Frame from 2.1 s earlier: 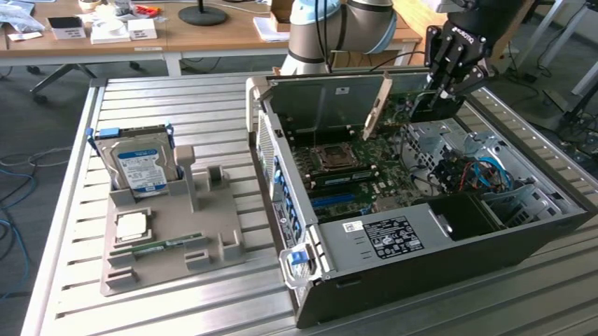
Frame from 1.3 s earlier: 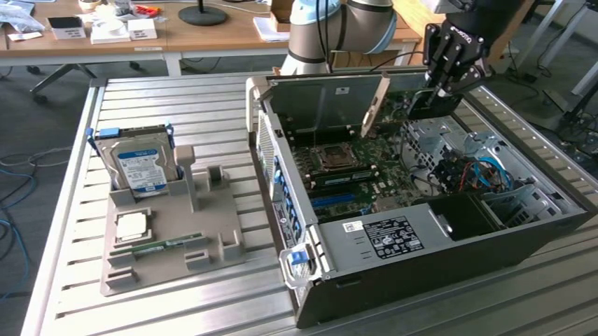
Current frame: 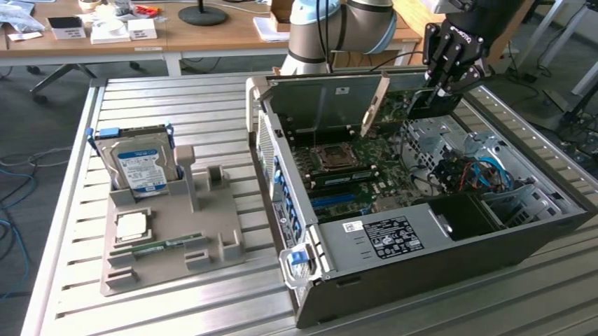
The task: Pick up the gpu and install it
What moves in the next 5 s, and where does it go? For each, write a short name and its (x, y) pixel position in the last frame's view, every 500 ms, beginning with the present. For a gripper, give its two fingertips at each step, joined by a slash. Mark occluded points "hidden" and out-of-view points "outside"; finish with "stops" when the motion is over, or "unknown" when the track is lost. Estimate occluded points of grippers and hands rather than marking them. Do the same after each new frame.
green graphics card with black fan: (411, 104) (410, 104) (408, 104) (407, 105) (406, 105) (406, 105) (402, 106) (400, 106) stops
gripper: (426, 96)/(431, 103) (426, 96)/(431, 103) (423, 96)/(428, 103) (423, 96)/(428, 103) (421, 96)/(426, 103) (421, 96)/(426, 103) (418, 96)/(423, 104) (416, 97)/(421, 104) stops

